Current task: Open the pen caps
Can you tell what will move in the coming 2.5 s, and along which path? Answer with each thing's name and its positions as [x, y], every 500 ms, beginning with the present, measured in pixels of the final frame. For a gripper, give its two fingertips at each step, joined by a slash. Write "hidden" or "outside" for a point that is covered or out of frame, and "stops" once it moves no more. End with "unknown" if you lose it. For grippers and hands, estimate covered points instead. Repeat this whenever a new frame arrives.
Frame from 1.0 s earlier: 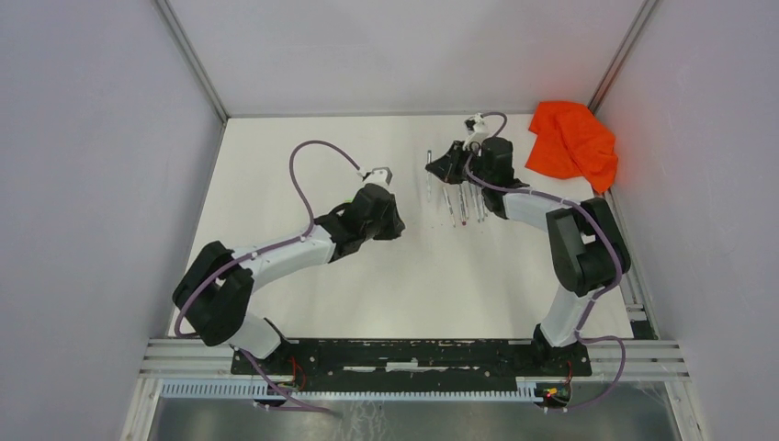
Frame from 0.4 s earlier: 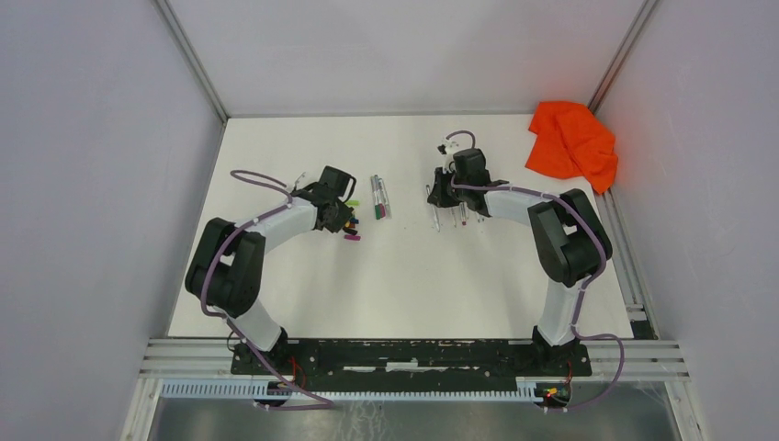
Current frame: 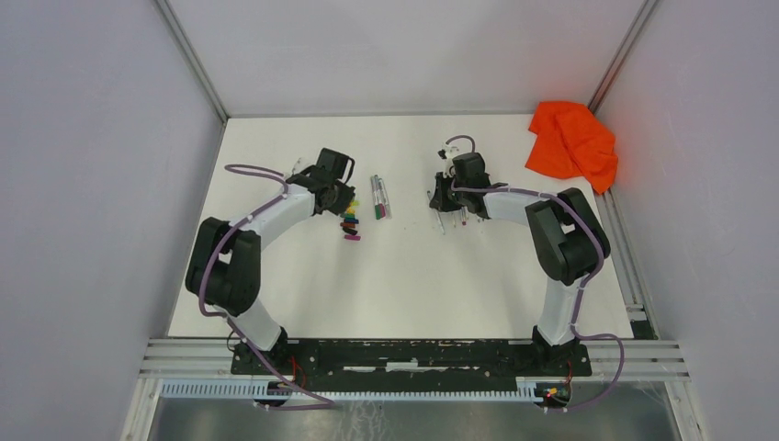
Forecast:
robot's right gripper: [433, 204]/[435, 203] [438, 203]/[440, 203] [441, 202]/[443, 202] [442, 201]/[444, 201] [443, 200]/[448, 199] [448, 198]/[454, 197]

